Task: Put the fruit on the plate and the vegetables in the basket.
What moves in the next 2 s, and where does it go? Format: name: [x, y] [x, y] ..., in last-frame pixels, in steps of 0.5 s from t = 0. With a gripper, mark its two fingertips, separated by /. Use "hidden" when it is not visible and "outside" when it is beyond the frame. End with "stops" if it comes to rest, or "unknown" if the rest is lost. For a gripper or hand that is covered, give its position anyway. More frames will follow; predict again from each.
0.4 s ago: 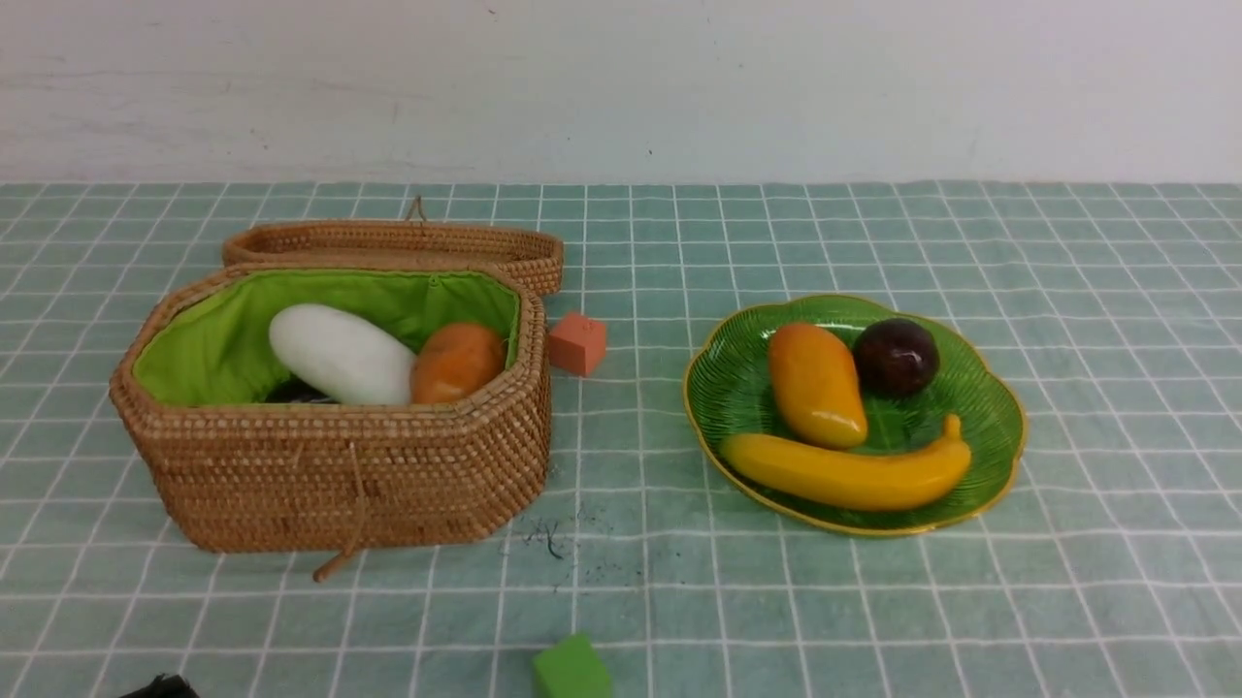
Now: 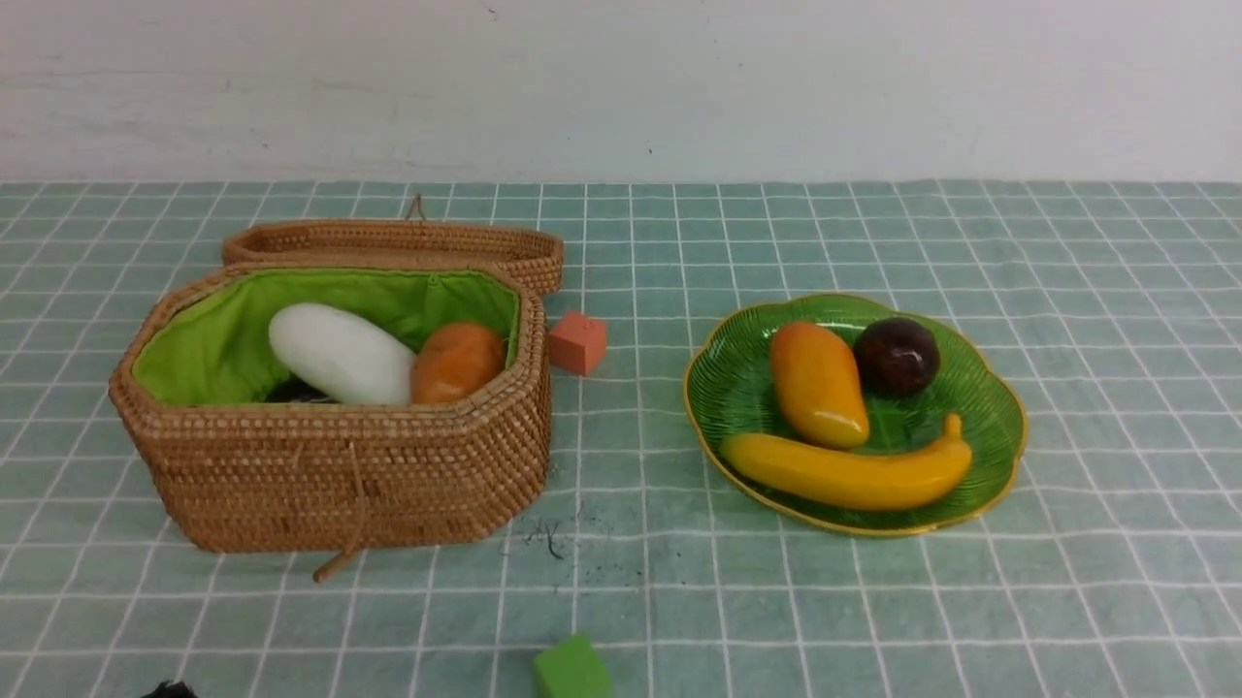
robot's left gripper: outside outside [78, 612]/[78, 612] outside outside

